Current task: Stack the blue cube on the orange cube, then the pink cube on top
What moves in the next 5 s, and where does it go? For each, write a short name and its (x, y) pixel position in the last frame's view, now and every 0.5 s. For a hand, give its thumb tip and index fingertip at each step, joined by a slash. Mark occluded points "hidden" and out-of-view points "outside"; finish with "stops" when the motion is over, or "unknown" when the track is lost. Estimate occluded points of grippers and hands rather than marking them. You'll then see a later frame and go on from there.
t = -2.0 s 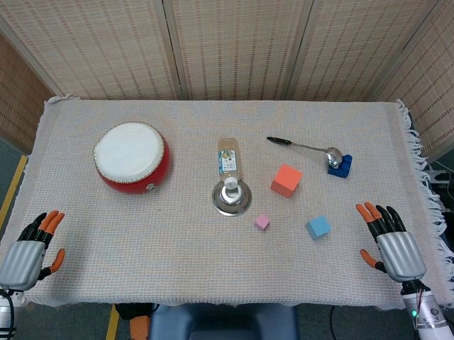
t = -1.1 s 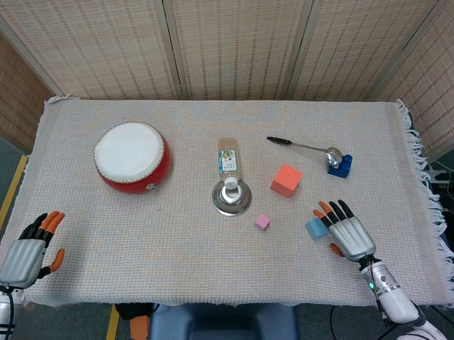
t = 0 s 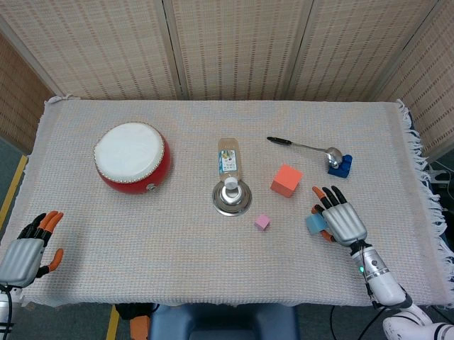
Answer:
light blue cube: (317, 223) (321, 195) (304, 162) (297, 169) (293, 171) (288, 171) (284, 169) (278, 171) (283, 174) (294, 174) (293, 174)
left robot hand: (61, 249)/(62, 213) (62, 251)/(65, 215) (65, 254)/(67, 217) (65, 255)/(67, 217) (63, 253)/(65, 216) (63, 253)/(65, 216) (62, 252)/(64, 216) (63, 253)/(65, 216) (66, 255)/(68, 219) stops
right robot hand: (321, 231)/(313, 210) (322, 205)/(319, 183) (304, 174)/(306, 151) (296, 180)/(299, 157) (292, 183)/(295, 159) (290, 184)/(290, 159) (288, 181)/(285, 157) (284, 182)/(275, 159) (289, 183)/(278, 164) (300, 181)/(288, 164) (299, 182)/(286, 166)

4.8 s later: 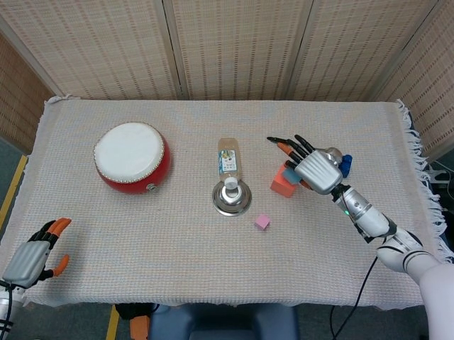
small pink cube: (262, 222) (262, 222) (262, 222) (262, 222) (262, 222) (262, 222) (262, 222) (262, 222) (263, 224) (263, 208) (289, 173)
right robot hand: (300, 181)/(287, 165) (299, 182)/(284, 168) (297, 182)/(282, 169) (296, 184)/(277, 165) (295, 185)/(267, 157) (286, 199)/(255, 172) (277, 217)/(253, 196) (269, 226)/(251, 210) (269, 229)/(254, 215) (270, 213)/(256, 198) (294, 179)/(279, 162)

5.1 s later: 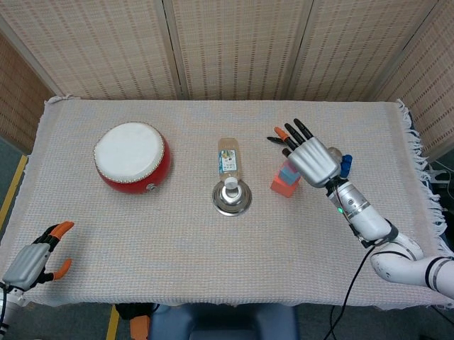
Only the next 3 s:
right robot hand: (300, 171)/(285, 154) (307, 174)/(295, 155) (304, 174)/(293, 156) (301, 174)/(288, 156) (301, 174)/(287, 156) (300, 175)/(286, 157) (299, 175)/(283, 154)

